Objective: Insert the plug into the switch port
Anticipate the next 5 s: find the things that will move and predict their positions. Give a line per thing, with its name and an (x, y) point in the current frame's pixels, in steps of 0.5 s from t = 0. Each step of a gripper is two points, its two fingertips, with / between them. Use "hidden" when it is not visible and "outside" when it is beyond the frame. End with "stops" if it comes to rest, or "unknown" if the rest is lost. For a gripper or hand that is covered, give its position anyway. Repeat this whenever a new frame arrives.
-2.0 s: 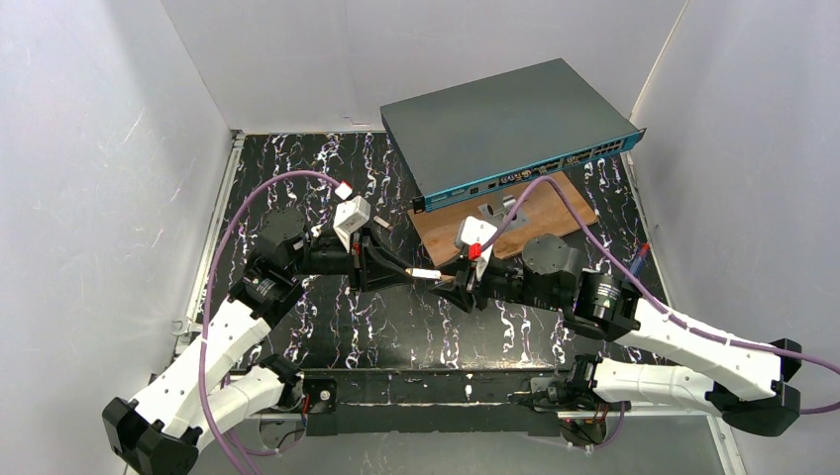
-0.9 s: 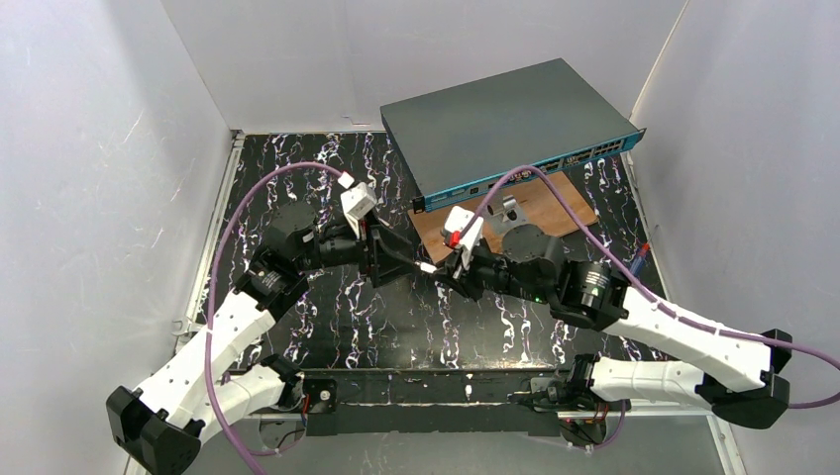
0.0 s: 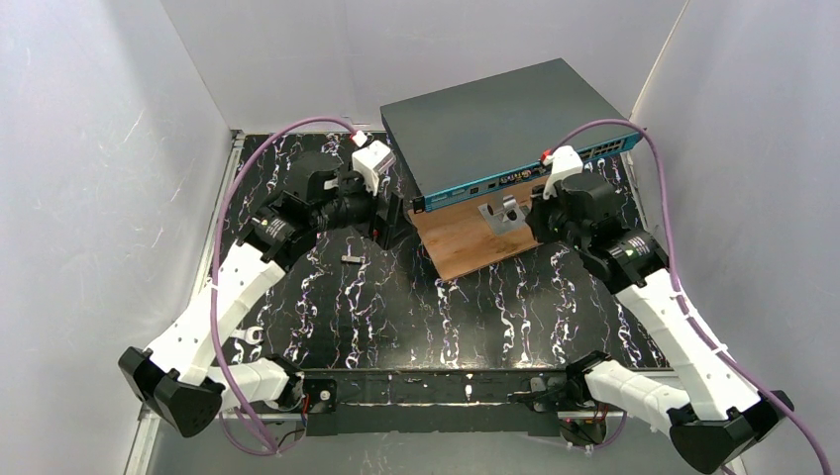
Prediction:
small silver plug module: (532, 211) (536, 203) (537, 194) (534, 192) (533, 189) (532, 186) stops
left gripper: (413, 227)/(394, 245) (422, 214)/(400, 232) (427, 203)/(404, 221) (427, 203)/(413, 216) (427, 203)/(419, 213) stops
right gripper: (535, 213)/(529, 218) (540, 204)/(534, 209) (542, 197)/(536, 201) (540, 194)/(533, 198) (538, 191)/(531, 195) (537, 189)/(530, 193) stops

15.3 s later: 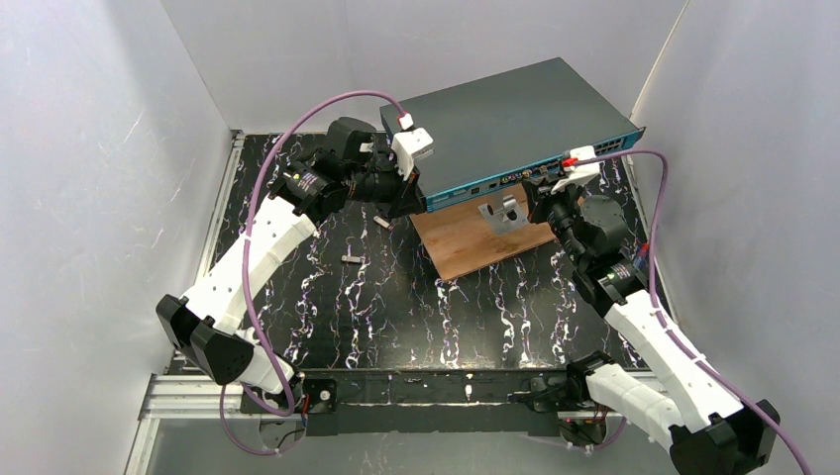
left gripper: (427, 203)/(421, 213) (427, 203)/(420, 213) (413, 212)/(389, 225) (369, 247)/(347, 242) (361, 258)/(338, 257) (371, 245)/(347, 245) (375, 248)/(351, 250) (371, 268)/(345, 270) (366, 272)/(345, 274) (361, 265)/(349, 266) (360, 264)/(350, 265)
right gripper: (530, 180)/(522, 184) (530, 180)/(522, 184) (545, 200)/(534, 206) (554, 211)/(541, 218) (562, 219)/(551, 224) (566, 228)/(555, 232) stops

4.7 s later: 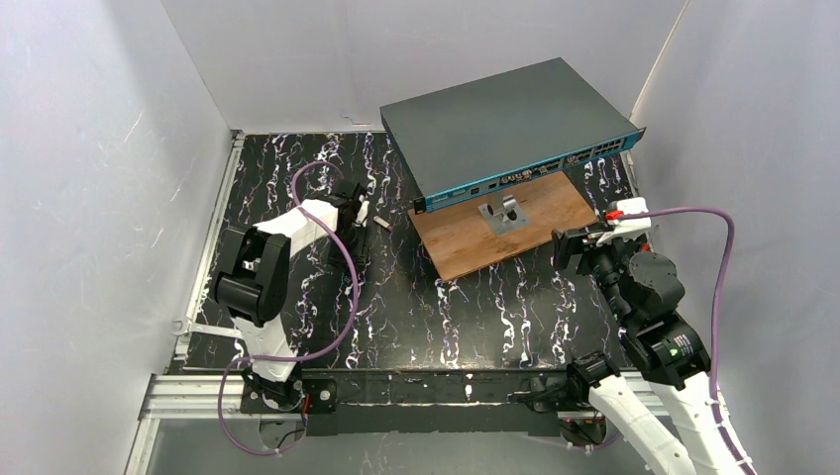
left gripper: (360, 264)/(350, 265) (360, 264)/(350, 265) (360, 264)/(350, 265) (360, 268)/(352, 270) (361, 272)/(354, 276) (365, 275)/(360, 279) (373, 278)/(367, 283) (380, 279)/(374, 285) (388, 279)/(380, 287) (386, 269)/(374, 284) (382, 255)/(363, 278)
right gripper: (564, 231)/(553, 235) (562, 228)/(550, 232) (557, 229)/(544, 234) (543, 237)/(530, 243) (517, 252)/(503, 265) (465, 284)/(453, 300) (425, 301)/(415, 315) (411, 295)/(402, 306) (396, 289)/(389, 296) (401, 288)/(394, 294) (412, 288)/(404, 295)

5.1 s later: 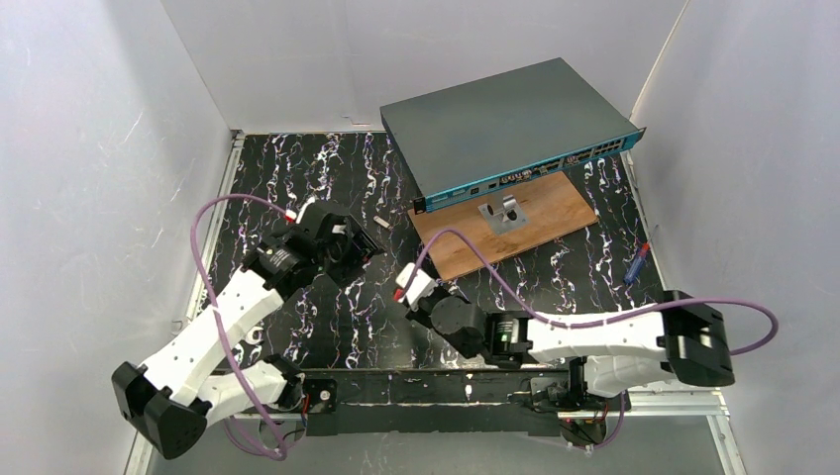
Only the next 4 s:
small silver plug module: hidden (462, 248) (497, 228) (519, 219) (514, 210) (513, 205) (517, 196) (516, 191) (512, 197)
left gripper: (381, 251)/(360, 277) (380, 237)/(370, 260) (405, 231)/(387, 254) (425, 221)/(399, 242) (428, 213)/(399, 230) (427, 206)/(407, 218) (427, 205)/(418, 214) stops
right gripper: (415, 289)/(407, 295) (463, 255)/(455, 261) (505, 229)/(498, 234) (527, 216)/(521, 223) (523, 208)/(518, 214) (520, 203)/(515, 209) stops

